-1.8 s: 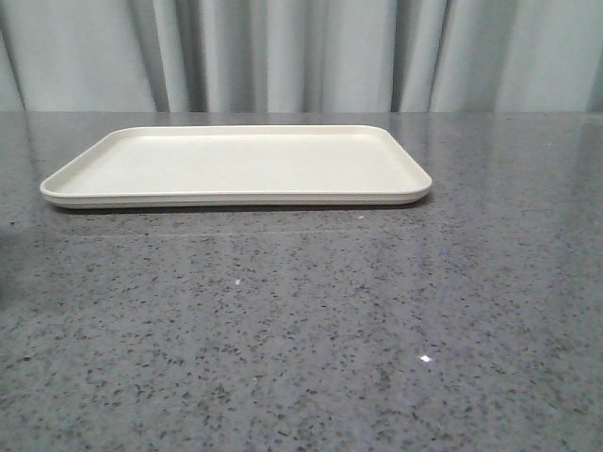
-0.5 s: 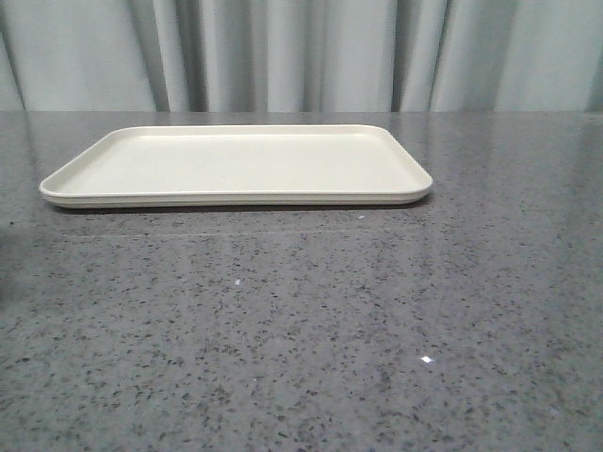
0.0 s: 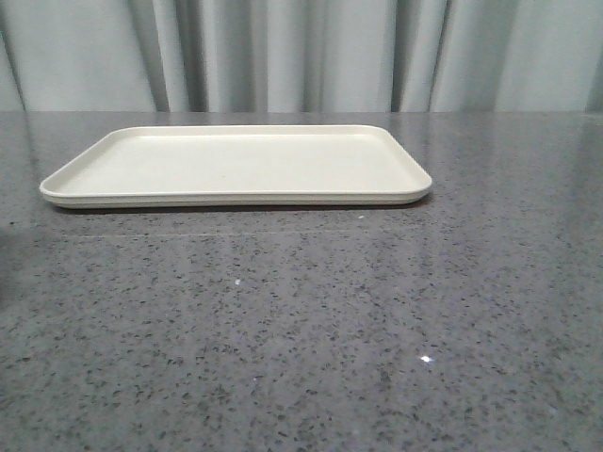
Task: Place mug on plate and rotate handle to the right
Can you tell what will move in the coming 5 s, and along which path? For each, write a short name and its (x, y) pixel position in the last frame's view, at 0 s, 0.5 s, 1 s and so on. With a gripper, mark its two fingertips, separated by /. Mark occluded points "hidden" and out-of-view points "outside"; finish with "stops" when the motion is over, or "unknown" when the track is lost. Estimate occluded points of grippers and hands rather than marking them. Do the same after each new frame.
white smiley mug with black handle: hidden hidden hidden hidden hidden hidden hidden hidden (8, 11) (106, 27) (213, 73)

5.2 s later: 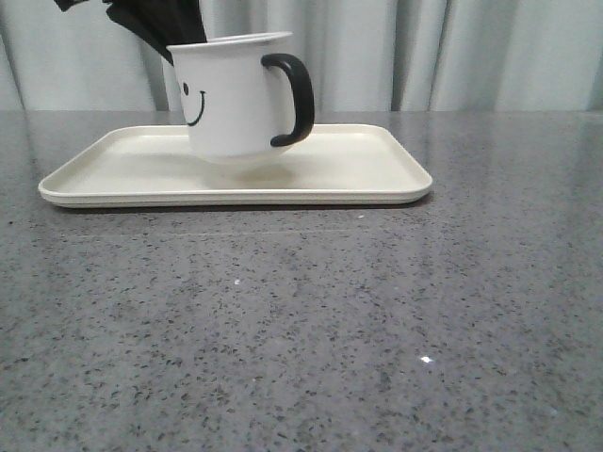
white smiley mug with black handle: (240, 96) (245, 115) (248, 126) stops
left gripper: (182, 71)/(198, 66) (188, 88)/(204, 84) (192, 99)/(208, 95) (182, 108)/(222, 98) (172, 56)/(227, 45) outside outside outside outside outside outside

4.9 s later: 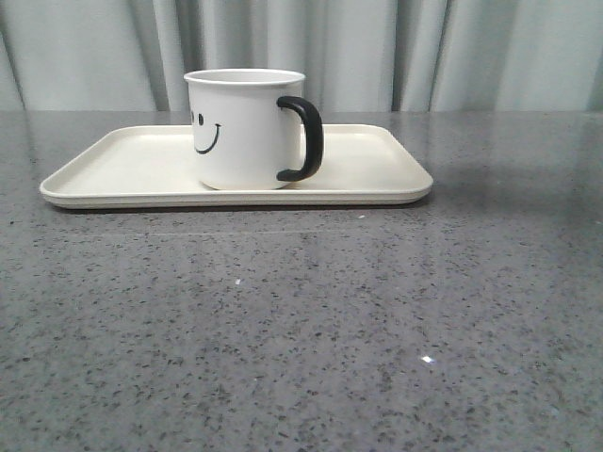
white smiley mug with black handle: (252, 129) (252, 129) (252, 129) (253, 122) (255, 90) (257, 58) (256, 62) (253, 74) (251, 108) (250, 120) (249, 123)
right gripper: outside (277, 20)/(352, 24) (257, 86)/(324, 85) (266, 111)/(310, 112) outside outside outside (241, 51)/(257, 53) (240, 82)/(256, 84) (239, 95)/(255, 97) (239, 99)/(255, 101)

